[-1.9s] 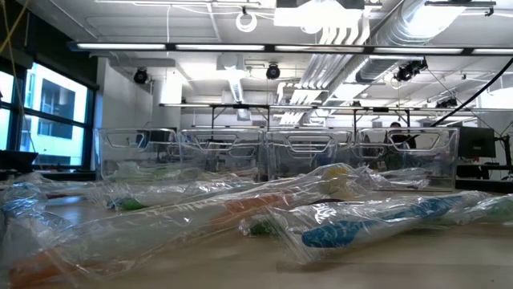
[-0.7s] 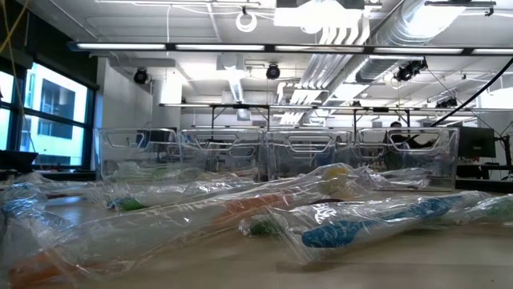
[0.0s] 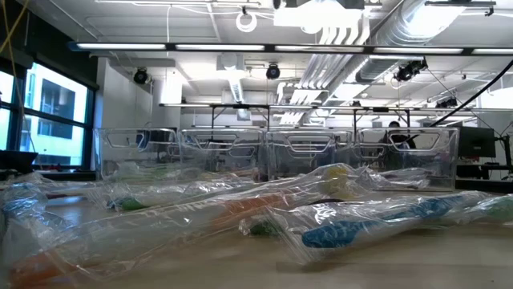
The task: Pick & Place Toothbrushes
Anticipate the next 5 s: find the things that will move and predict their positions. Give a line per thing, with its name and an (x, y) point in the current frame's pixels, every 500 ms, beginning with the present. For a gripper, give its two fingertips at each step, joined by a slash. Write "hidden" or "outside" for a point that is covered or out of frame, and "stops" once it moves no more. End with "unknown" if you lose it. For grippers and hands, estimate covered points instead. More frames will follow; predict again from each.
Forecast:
wrapped gray toothbrush: hidden (291, 43) (304, 103) (310, 132) (313, 153) (313, 159) (313, 166) stops
robot's left gripper: outside outside (206, 18)/(199, 21) (207, 24)/(201, 27) (207, 25)/(201, 27) (206, 25)/(200, 28) (214, 15)/(208, 19) (187, 13)/(183, 19) (152, 24)/(149, 30) (149, 42)/(146, 48) (149, 43)/(145, 49)
robot's right gripper: outside (287, 48)/(288, 49) (301, 107)/(302, 107) (307, 136)/(308, 136) (312, 145)/(314, 145) (307, 142)/(319, 144) (293, 94)/(302, 99) (285, 52)/(292, 56) (297, 33)/(303, 35) (318, 6)/(322, 13) (319, 18)/(323, 23)

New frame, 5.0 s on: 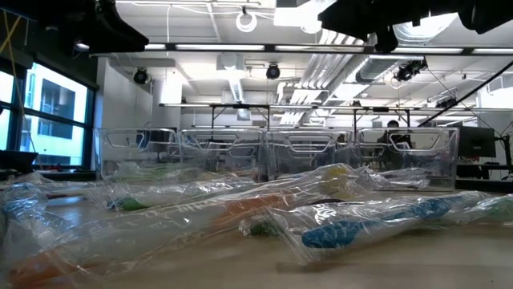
robot's left gripper: (149, 43)/(145, 49) (131, 82)/(125, 87) (136, 75)/(129, 74) (131, 113)/(127, 113) (95, 141)/(94, 141) (30, 155)/(30, 155) (26, 159)/(26, 159) (45, 172)/(45, 173) (58, 181)/(58, 181) (61, 182)/(60, 182) (68, 182)/(68, 182)
robot's right gripper: (319, 18)/(323, 23) (318, 27)/(322, 31) (318, 39)/(323, 43) (314, 39)/(318, 42) (314, 45)/(318, 48) stops

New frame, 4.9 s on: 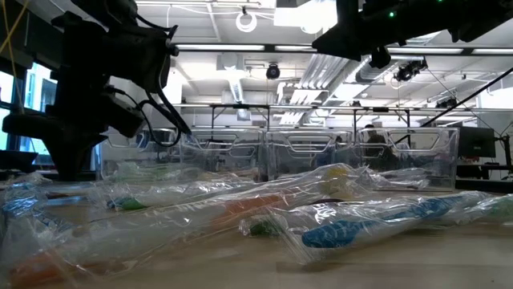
robot's left gripper: (69, 182)/(68, 182) (55, 183)/(54, 183) (15, 183)/(14, 184) (25, 159)/(24, 159) (19, 181)/(19, 182) (9, 174)/(8, 174) (2, 170)/(2, 170) (19, 188)/(19, 188) (5, 187)/(5, 187) outside outside

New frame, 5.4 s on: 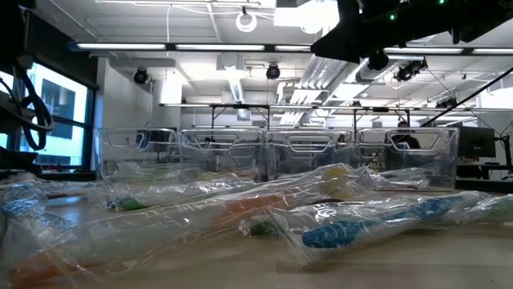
wrapped dark toothbrush: (13, 185) (13, 187) (74, 190) (90, 190) stops
robot's left gripper: outside outside (50, 183)/(49, 183) (86, 180)/(86, 180) (79, 175)/(79, 175) (138, 156)/(138, 156) (146, 152)/(146, 152) (152, 151)/(152, 151) stops

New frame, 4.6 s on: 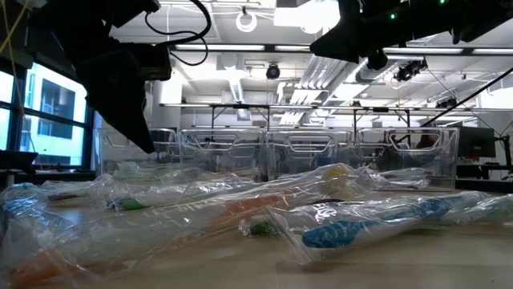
robot's left gripper: (152, 151)/(152, 151) (152, 151)/(152, 151) (165, 142)/(165, 142) (187, 125)/(187, 125) (186, 125)/(186, 125) (123, 155)/(123, 155) (77, 122)/(77, 122) (77, 132)/(82, 130) (81, 159)/(90, 161) (64, 195)/(73, 196) (61, 200)/(66, 201)
robot's right gripper: (312, 48)/(316, 52) (312, 45)/(315, 48) (312, 48)/(316, 52) (312, 53)/(316, 56) (312, 56)/(316, 59) (312, 56)/(316, 59) (313, 61)/(317, 64) (315, 72)/(319, 74) stops

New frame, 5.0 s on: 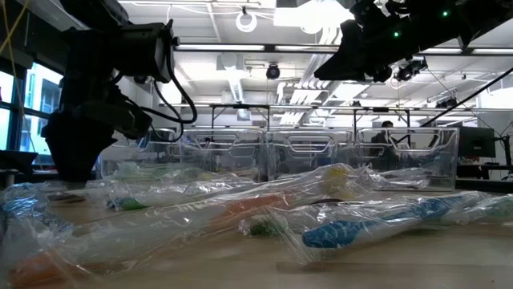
wrapped dark toothbrush: (88, 193) (87, 191) (99, 148) (197, 69) (231, 47) (249, 39) (264, 32) (276, 27) (298, 21) (308, 20) (308, 22)
robot's left gripper: (61, 200)/(66, 201) (63, 198)/(64, 198) (111, 151)/(111, 151) (206, 74)/(206, 74) (242, 21)/(242, 21) (256, 8)/(256, 8) (271, 24)/(270, 24) (276, 12)/(276, 12) (301, 5)/(301, 5) (311, 9)/(311, 8) (311, 10)/(311, 10)
robot's right gripper: (316, 75)/(320, 76) (316, 75)/(320, 76) (316, 74)/(320, 76) (313, 63)/(317, 66) (309, 49)/(312, 53) (309, 48)/(313, 52) (302, 25)/(304, 32) outside/(304, 6) outside/(303, 7) outside/(303, 7) outside

